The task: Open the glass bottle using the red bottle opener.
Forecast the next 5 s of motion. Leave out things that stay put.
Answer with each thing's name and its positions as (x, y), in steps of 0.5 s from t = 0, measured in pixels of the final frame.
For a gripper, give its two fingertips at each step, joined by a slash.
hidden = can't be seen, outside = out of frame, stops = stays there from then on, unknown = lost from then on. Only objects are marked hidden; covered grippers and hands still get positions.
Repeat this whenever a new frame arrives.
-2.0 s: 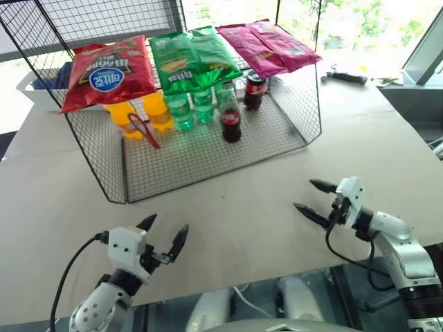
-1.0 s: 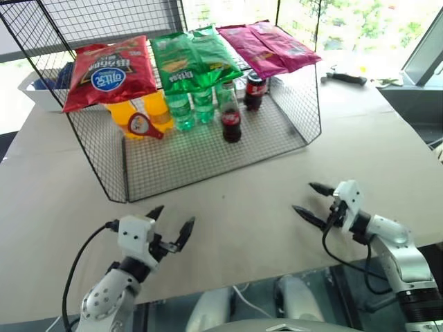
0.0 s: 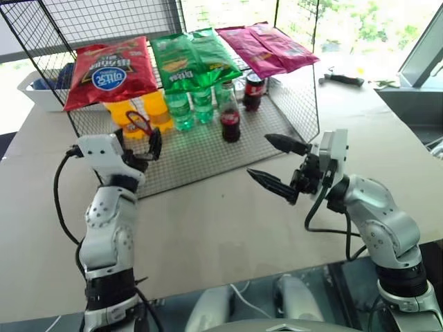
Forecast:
red bottle opener: (141, 124) (142, 124) (138, 116) (129, 116) (117, 118) (166, 137) (232, 155) (251, 165) (259, 168) (269, 168) (278, 168)
left gripper: (121, 129)/(157, 127) (133, 127)/(165, 125) (143, 124)/(150, 121) (128, 124)/(133, 122) (109, 124)/(115, 125) (163, 144)/(169, 144) (236, 165)/(240, 166) (253, 176)/(257, 179) (259, 179)/(263, 182) (253, 181)/(261, 189) (247, 184)/(258, 195)
right gripper: (264, 136)/(246, 169) (262, 136)/(244, 170) (264, 136)/(245, 169) (265, 137)/(247, 169) (267, 138)/(248, 169) (273, 151)/(254, 179) (269, 176)/(256, 200) (249, 198)/(248, 221) (246, 195)/(245, 214) (256, 191)/(255, 203) (267, 186)/(265, 192)

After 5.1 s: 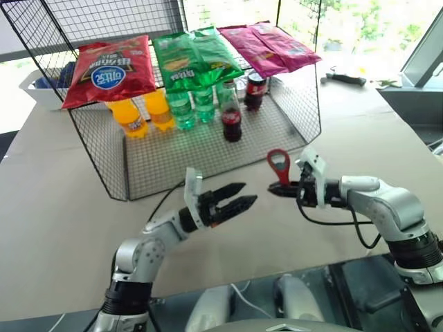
red bottle opener: (280, 168) (299, 138) (297, 137) (303, 136) (313, 132) (322, 128) (320, 127) (315, 130) (312, 132) (295, 130) (246, 128)
glass cola bottle: (230, 115) (232, 113) (233, 112) (231, 117) (227, 126) (225, 141) (227, 163) (227, 164) (229, 163) stops
red bottle cap: (228, 84) (230, 82) (231, 81) (228, 85) (224, 94) (221, 109) (222, 135) (222, 137) (227, 135) stops
left gripper: (246, 184)/(258, 196) (222, 146)/(244, 153) (222, 123)/(245, 128) (221, 120)/(246, 124) (220, 126)/(243, 130) (219, 137)/(242, 143) (220, 153)/(246, 167) (220, 146)/(250, 164) (223, 133)/(253, 152) (224, 139)/(248, 150) (225, 139)/(248, 151)
right gripper: (269, 185)/(267, 190) (295, 148)/(290, 151) (298, 145)/(292, 147) (305, 142)/(298, 145) (315, 138)/(308, 140) (323, 133)/(316, 136) (322, 133)/(314, 135) (318, 135)/(310, 138) (316, 136)/(308, 139) (299, 132)/(293, 138) (249, 120)/(247, 129)

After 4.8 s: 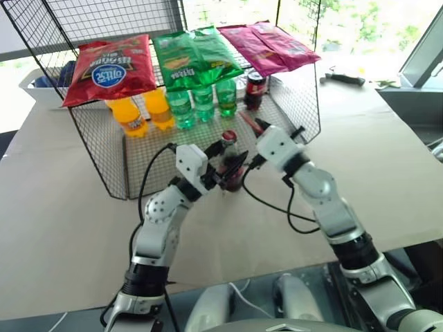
red bottle opener: (252, 125) (236, 133) (237, 135) (238, 137) (238, 135) (238, 134) (239, 132) (240, 132) (247, 119) (257, 110) (246, 126)
right gripper: (255, 118)/(253, 128) (240, 122)/(239, 131) (240, 124)/(239, 131) (240, 125)/(239, 131) (240, 120)/(240, 126) (240, 114)/(240, 120) (241, 108)/(241, 114) (242, 106)/(242, 112) (249, 85)/(249, 92) (263, 78)/(262, 85) (250, 105)/(249, 112)

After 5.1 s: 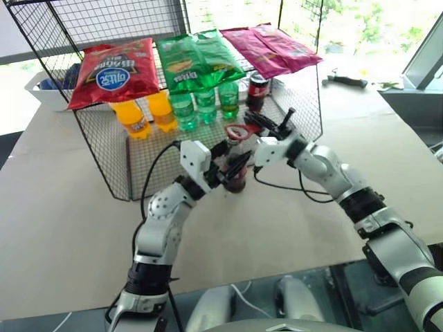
red bottle opener: (243, 131) (244, 136) (242, 136) (241, 120) (239, 105) (259, 89) (288, 71) (313, 80) (317, 86) (318, 89) (318, 109)
glass cola bottle: (234, 164) (234, 164) (235, 164) (241, 165) (248, 165) (254, 160) (263, 153) (267, 149) stops
left gripper: (228, 140)/(251, 150) (228, 140)/(251, 150) (228, 140)/(251, 151) (234, 143)/(253, 154) (241, 145)/(255, 157) (251, 137)/(265, 149) (267, 125)/(280, 136) (269, 121)/(287, 132) (271, 118)/(289, 129) (265, 118)/(288, 140) (256, 135)/(279, 156)
right gripper: (246, 111)/(244, 118) (246, 122)/(244, 129) (246, 118)/(244, 124) (246, 91)/(244, 98) (246, 65)/(244, 72) (270, 55)/(267, 62) (303, 46)/(298, 53) (328, 64)/(323, 70) (330, 70)/(325, 75) (332, 73)/(325, 75) (327, 105)/(322, 112)

